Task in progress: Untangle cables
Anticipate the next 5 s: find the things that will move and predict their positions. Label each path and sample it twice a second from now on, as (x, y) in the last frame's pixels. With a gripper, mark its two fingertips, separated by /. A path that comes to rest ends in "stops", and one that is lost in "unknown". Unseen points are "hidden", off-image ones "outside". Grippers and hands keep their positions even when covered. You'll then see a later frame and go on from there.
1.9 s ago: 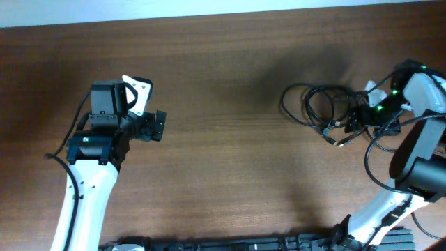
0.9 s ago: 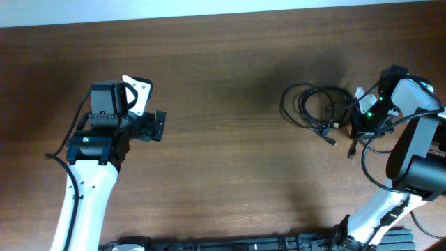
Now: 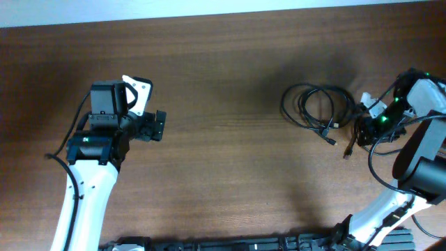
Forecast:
long black cable: (418, 178) (418, 178) (417, 176) (420, 177) (425, 179) (425, 183) (423, 187) stops
robot's right gripper: (360, 145)/(370, 143) (362, 145)/(363, 144) (344, 128)/(345, 128) (365, 96)/(365, 96) outside outside (369, 73)/(395, 85) (303, 91)/(324, 94) (291, 116)/(307, 115) (286, 126)/(304, 117) (296, 133)/(296, 133)

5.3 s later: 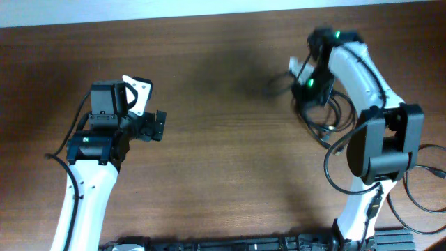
coiled black cable: (328, 116) (263, 82) (259, 85) (253, 78) (240, 83) (233, 95) (227, 107) (212, 118) (194, 131) (186, 146) (186, 146)
thin black cable: (316, 115) (261, 43) (259, 26) (256, 30) (230, 27) (225, 35) (220, 44) (261, 41) (337, 41) (408, 75) (412, 93)
robot's left gripper: (124, 109)/(161, 117) (124, 109)/(161, 117) (124, 109)/(161, 117) (124, 109)/(161, 117) (124, 109)/(161, 117) (183, 84)/(206, 107) (222, 61)/(236, 92) (209, 81)/(209, 81) (162, 91)/(183, 94) (166, 100)/(186, 102) (162, 99)/(184, 101)
robot's right gripper: (298, 106)/(298, 106) (264, 4)/(264, 4) outside outside outside outside outside outside outside outside outside

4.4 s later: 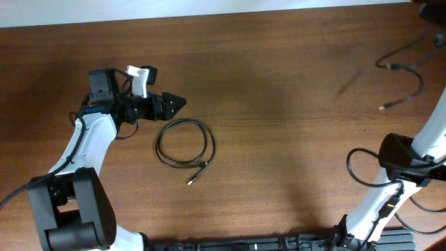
coiled black cable: (186, 146) (186, 146) (186, 146) (186, 146) (186, 146) (186, 146) (186, 146) (186, 146) (186, 145) (193, 138) (277, 107)
thin black cable: (408, 71) (411, 89) (414, 107) (417, 122) (419, 128) (420, 133) stops
robot's left gripper: (166, 99)/(186, 101) (165, 100)/(186, 102) (134, 101)/(165, 102) (127, 107)/(160, 107) (127, 108)/(160, 108) (104, 109)/(140, 107) (102, 104)/(138, 104) stops
robot's right gripper: (445, 11)/(445, 11) outside (440, 95)/outside (360, 65)/(387, 79) (248, 90)/(270, 75) (205, 126)/(218, 103) (193, 134)/(204, 109) (186, 135)/(197, 110) (186, 136)/(197, 111) (202, 116)/(202, 114) (286, 77)/(286, 77)

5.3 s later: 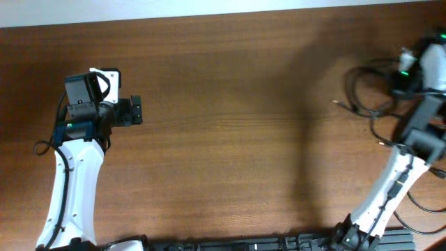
coiled black cable: (369, 93) (408, 105) stops
thin black cable: (420, 133) (425, 149) stops
robot's left gripper: (102, 104)/(138, 104) (102, 104)/(138, 104) (102, 104)/(138, 104) (102, 104)/(138, 104) (102, 111)/(139, 111) (112, 127)/(148, 126) (109, 142)/(147, 141) (107, 150)/(145, 146) stops
robot's right gripper: (393, 97)/(394, 97) (433, 113)/(434, 114) (371, 21)/(384, 24) (282, 29)/(312, 25) (282, 29)/(312, 25) (282, 29)/(312, 25) (282, 29)/(312, 25) (282, 29)/(312, 25) (282, 29)/(312, 25) (282, 63)/(311, 59) (285, 106)/(314, 93)

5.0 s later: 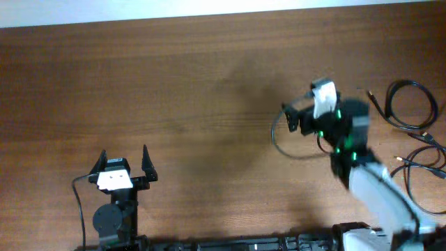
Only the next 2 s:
robot's right gripper: (285, 106)/(314, 93) (290, 136)/(322, 120) (295, 146)/(328, 131) (298, 146)/(333, 131) (298, 146)/(333, 131)

